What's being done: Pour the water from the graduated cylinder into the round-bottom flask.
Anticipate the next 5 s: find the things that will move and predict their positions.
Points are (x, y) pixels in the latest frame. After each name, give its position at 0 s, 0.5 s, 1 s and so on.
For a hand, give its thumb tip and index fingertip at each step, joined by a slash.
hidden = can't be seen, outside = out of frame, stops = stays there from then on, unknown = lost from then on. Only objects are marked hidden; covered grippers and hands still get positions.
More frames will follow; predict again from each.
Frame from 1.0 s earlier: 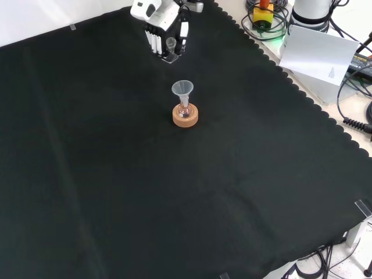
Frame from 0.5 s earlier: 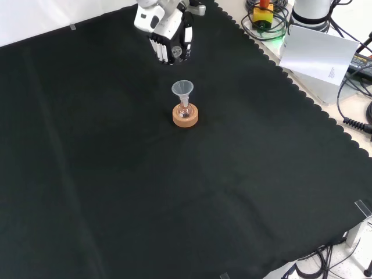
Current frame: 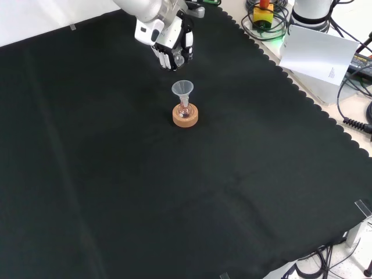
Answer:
clear graduated cylinder: (178, 58) (179, 57) (180, 57) (181, 56) (183, 57) stops

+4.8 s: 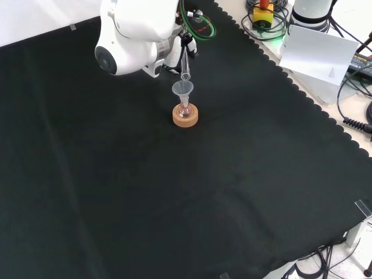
clear graduated cylinder: (185, 58) (184, 58) (185, 58) (185, 57) (185, 57) (185, 56) (185, 57) (185, 57) (184, 58) (182, 55) (179, 52)
white five-fingered robot hand: (194, 56)/(182, 70) (193, 56)/(181, 70) (193, 55)/(182, 70) (193, 54)/(182, 69) (193, 54)/(182, 69) (194, 53)/(183, 68) (193, 53)/(182, 68) (193, 54)/(182, 69) (192, 55)/(181, 69) (190, 52)/(178, 65) (188, 49)/(175, 62)

